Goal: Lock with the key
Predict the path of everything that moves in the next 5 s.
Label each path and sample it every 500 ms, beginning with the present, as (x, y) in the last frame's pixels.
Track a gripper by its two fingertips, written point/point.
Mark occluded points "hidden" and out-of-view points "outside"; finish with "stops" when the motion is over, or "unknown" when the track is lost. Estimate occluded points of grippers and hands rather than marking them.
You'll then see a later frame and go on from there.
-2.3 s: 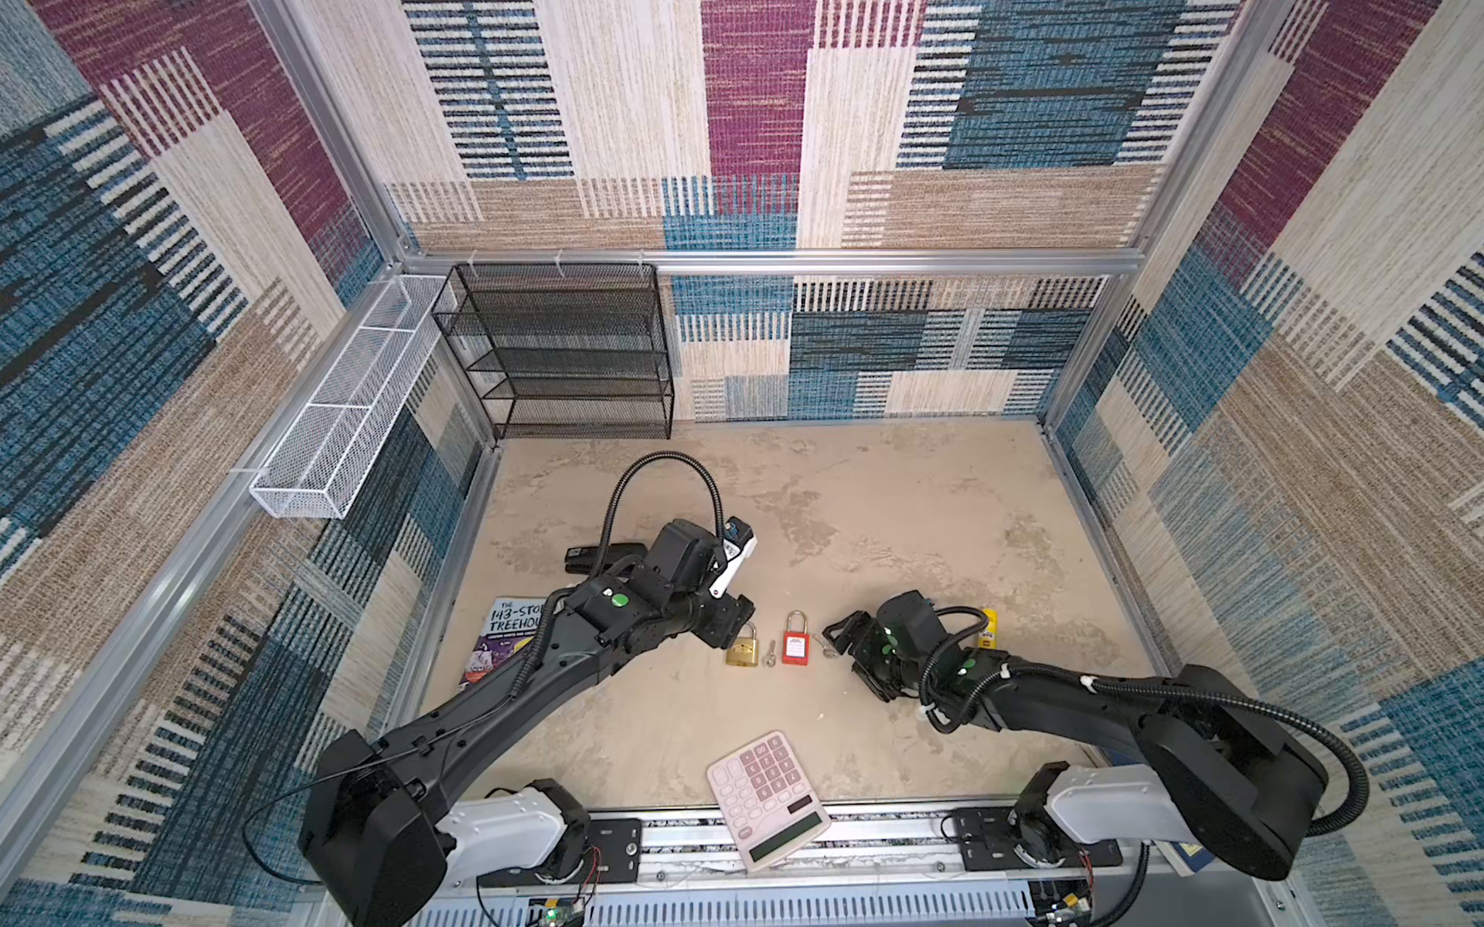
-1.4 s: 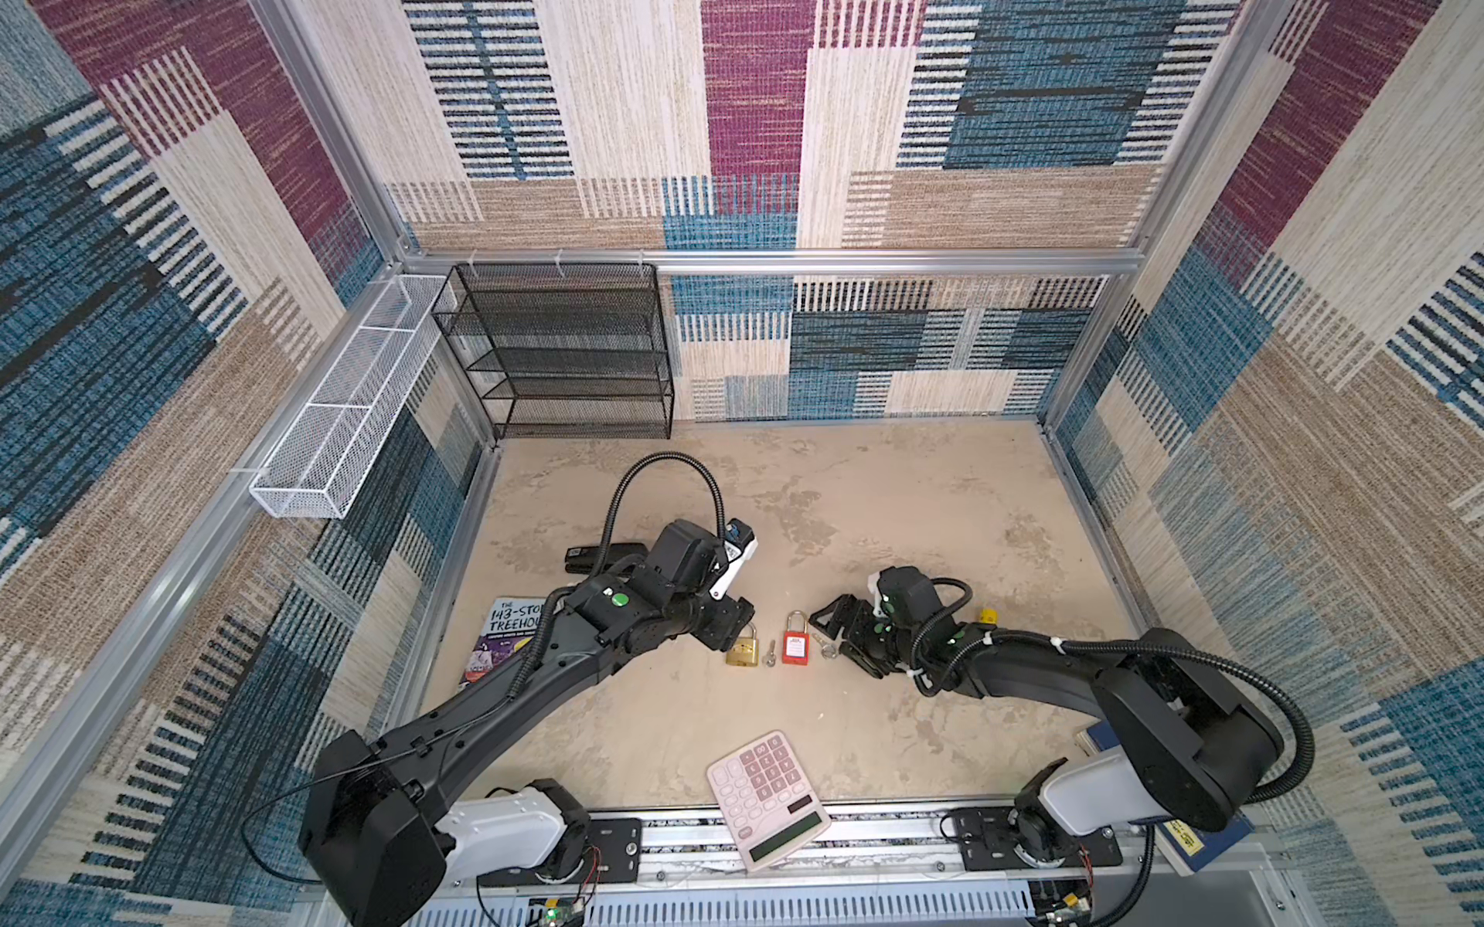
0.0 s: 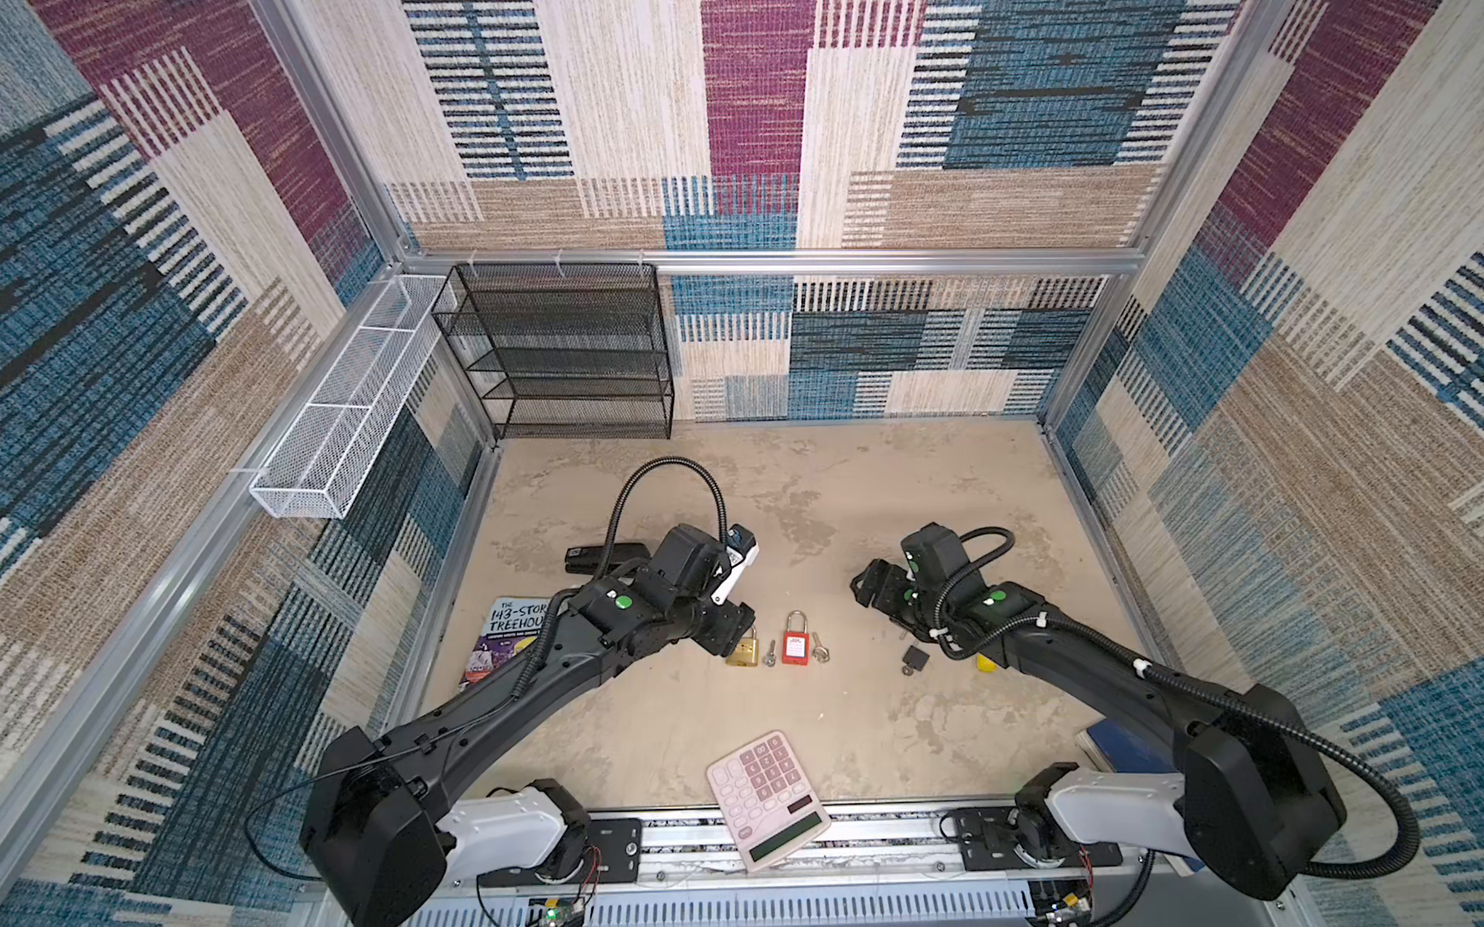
black padlock: (914, 658) (914, 658) hidden hidden hidden hidden hidden (807, 582) (798, 579) (787, 573) (779, 567)
robot's left gripper: (716, 596)/(751, 620) (722, 599)/(756, 623) (726, 598)/(760, 622) (726, 598)/(760, 622) (728, 601)/(762, 623) (731, 596)/(766, 614) (728, 588)/(765, 599) (735, 579)/(772, 584) (755, 571)/(786, 573) (771, 566)/(785, 565) (784, 560)/(786, 560)
robot's right gripper: (853, 584)/(893, 608) (902, 632)/(951, 651) (880, 652)/(922, 661) (862, 652)/(901, 653) (875, 661)/(907, 659) (879, 659)/(898, 657) (865, 640)/(884, 637) (822, 606)/(838, 599) (797, 590)/(812, 581) (790, 584)/(804, 573) (789, 583)/(804, 572)

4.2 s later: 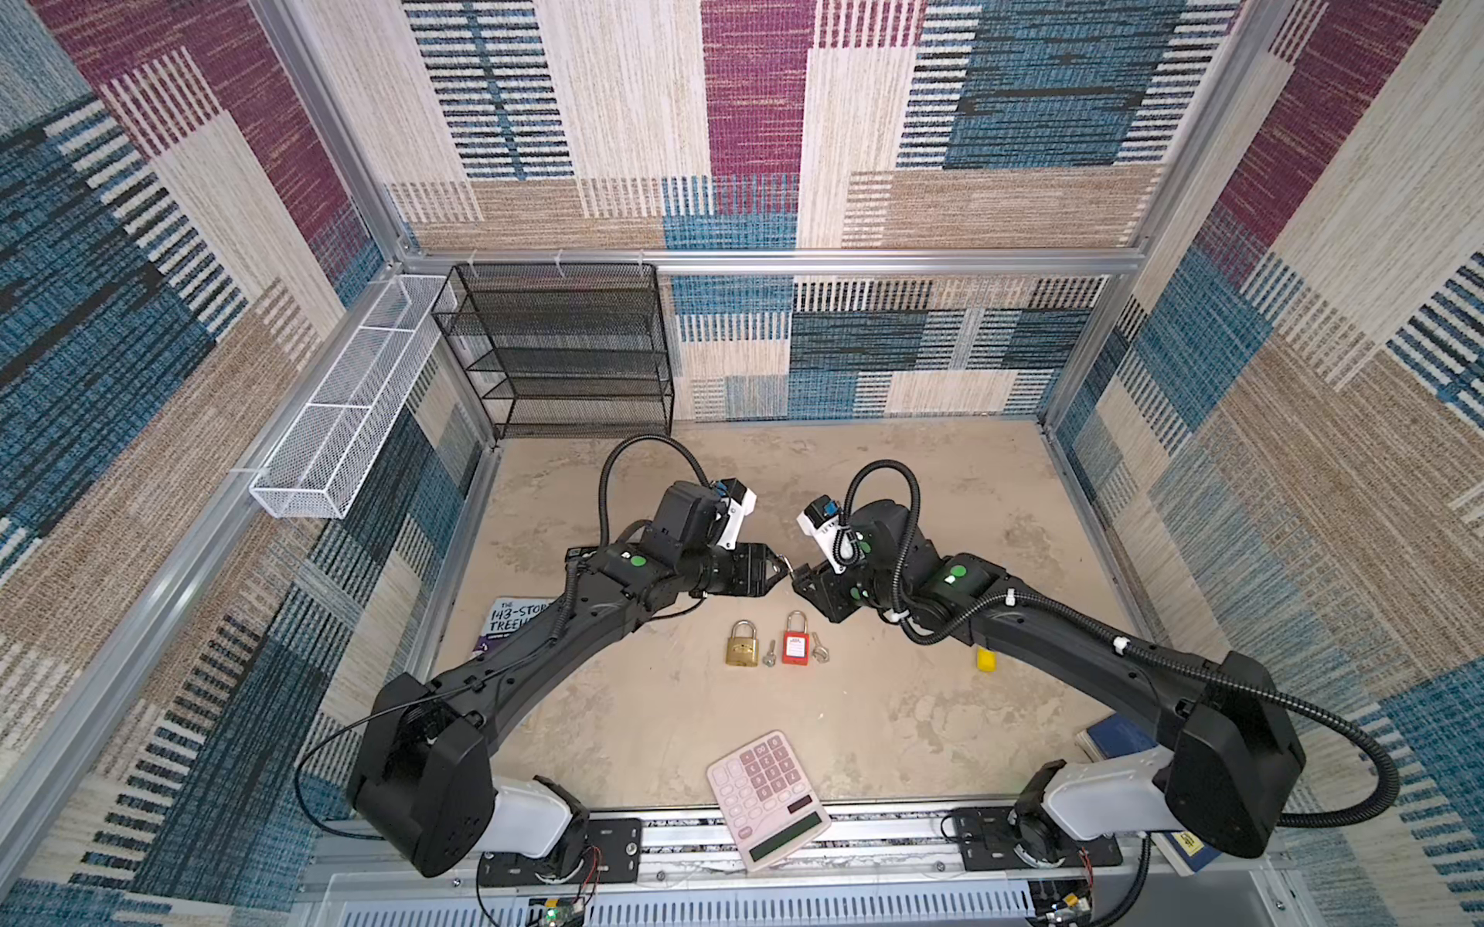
black padlock: (793, 577) (784, 571) (776, 565) (760, 535) (741, 493) (736, 470) (734, 460) (732, 458) (737, 457) (750, 459) (757, 478)
small silver key: hidden hidden hidden hidden (752, 506) (748, 482) (747, 473) hidden hidden hidden hidden
robot's left gripper: (760, 569)/(786, 570) (775, 565)/(784, 565) (782, 558)/(784, 558) (743, 514)/(745, 513) (732, 478)/(734, 478) (726, 452)/(727, 451) (725, 449)/(726, 448) (719, 449)/(726, 445) (701, 444)/(715, 439) (720, 454)/(733, 464) (728, 463)/(739, 474)
robot's right gripper: (794, 587)/(809, 577) (789, 583)/(804, 573) (784, 584)/(807, 567) (806, 541)/(838, 519) (775, 551)/(794, 514) (744, 507)/(763, 470) (731, 479)/(745, 453) (730, 463)/(733, 458) (732, 463)/(736, 455) (761, 469)/(763, 461) (764, 488)/(765, 480)

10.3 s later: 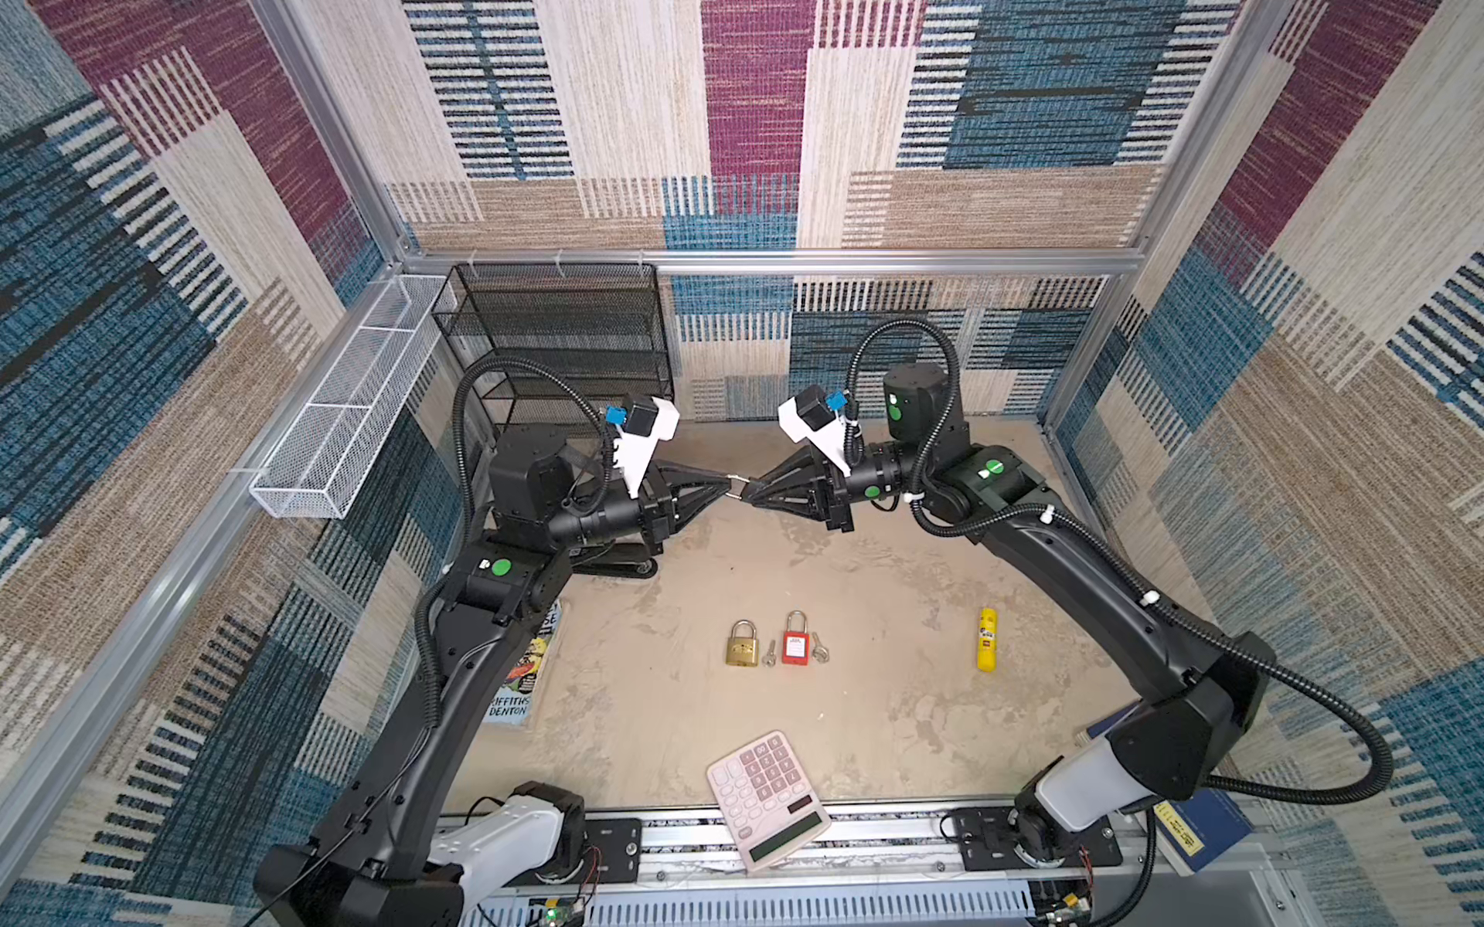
robot's right gripper: (750, 500)/(750, 492) (749, 503)/(749, 495) (750, 510)/(749, 503) (751, 506)/(750, 499) (751, 504)/(750, 496) (763, 511)/(762, 497) (781, 509)/(780, 477) (781, 509)/(780, 493) (776, 505)/(776, 504) stops

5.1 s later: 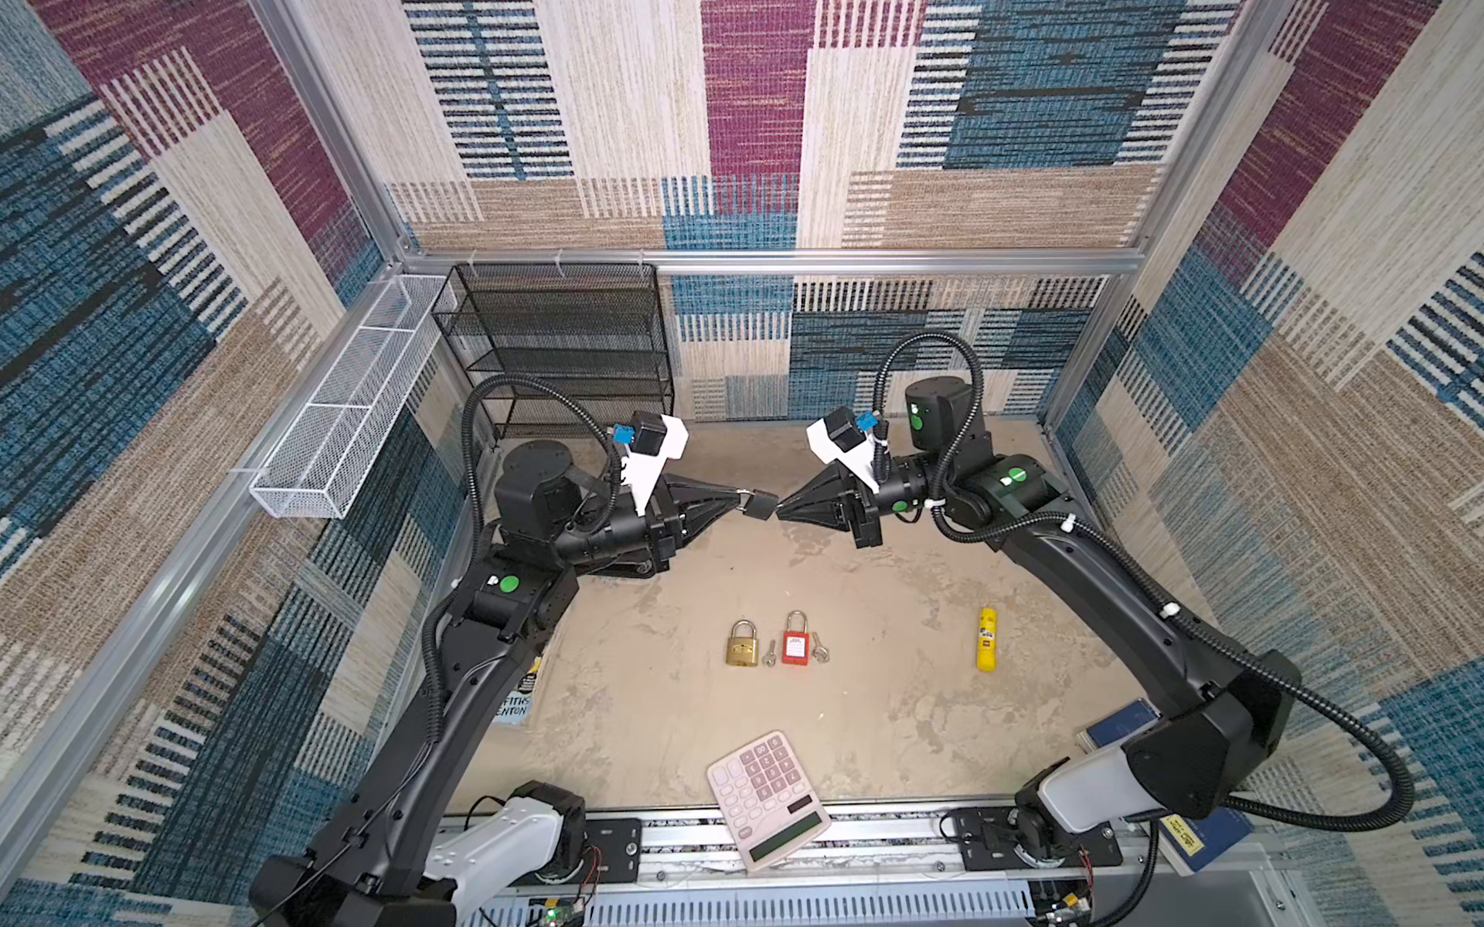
black padlock: (756, 503) (744, 489) (747, 491) (788, 560) (834, 619) (850, 642) stops
small silver key: (777, 512) (779, 512) (811, 508) (894, 479) (946, 462) (955, 464) (954, 467) (950, 468) (949, 468) (947, 471) (925, 525)
robot's left gripper: (734, 493)/(735, 494) (727, 487)/(728, 489) (726, 478)/(726, 479) (781, 555)/(781, 556) (842, 607)/(843, 608) (856, 632)/(856, 633) (852, 643)/(853, 644) (850, 640)/(851, 641) (848, 635)/(849, 638) (847, 615)/(853, 628) (827, 589)/(838, 603)
robot's right gripper: (781, 511)/(780, 510) (787, 515)/(787, 513) (820, 517)/(820, 516) (900, 486)/(901, 485) (947, 471)/(948, 470) (958, 474)/(959, 473) (956, 476)/(958, 476) (954, 477)/(955, 476) (952, 478)/(953, 477) (951, 480)/(952, 479) (927, 549)/(928, 549)

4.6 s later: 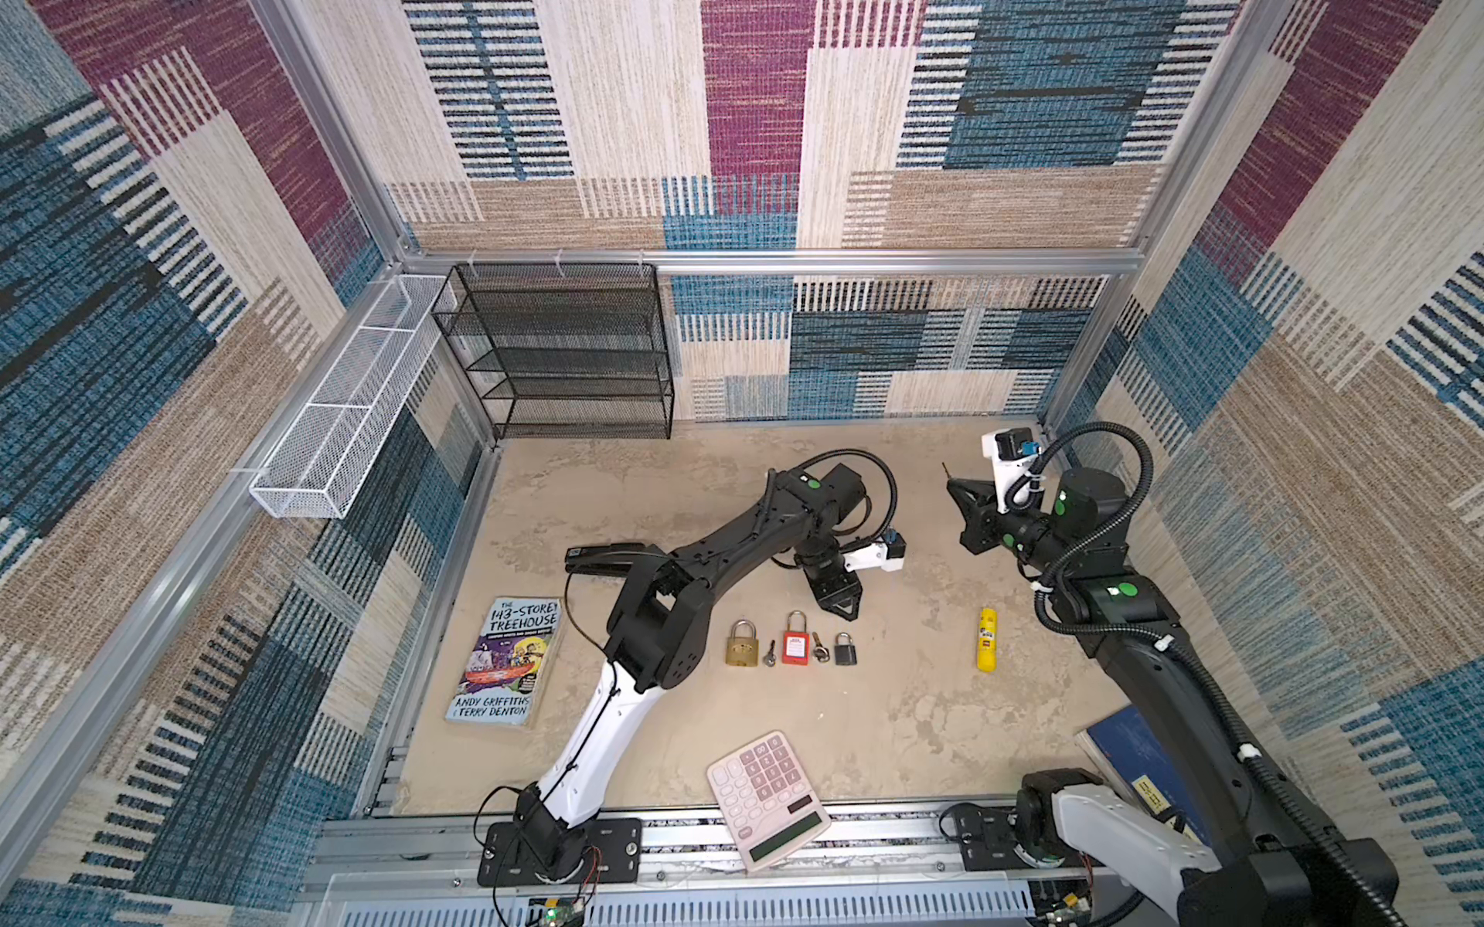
small silver key: (946, 475) (918, 544) (889, 612) (871, 647) (864, 650) stops
robot's left gripper: (848, 605)/(854, 618) (815, 590)/(827, 605) (774, 607)/(791, 623) (765, 609)/(783, 625) (762, 613)/(781, 629) (760, 613)/(779, 629) (707, 578)/(760, 611) (570, 555)/(632, 557) (557, 587)/(614, 583) (558, 553)/(616, 551) (553, 556)/(609, 551)
robot's right gripper: (949, 485)/(950, 484) (913, 574)/(914, 575) (881, 649)/(882, 650) (872, 655)/(873, 656) (863, 653)/(864, 654) (858, 644)/(873, 660) (861, 560)/(904, 575) (954, 552)/(1017, 563) (970, 547)/(1034, 557) (961, 539)/(1023, 543) (959, 537)/(1019, 539)

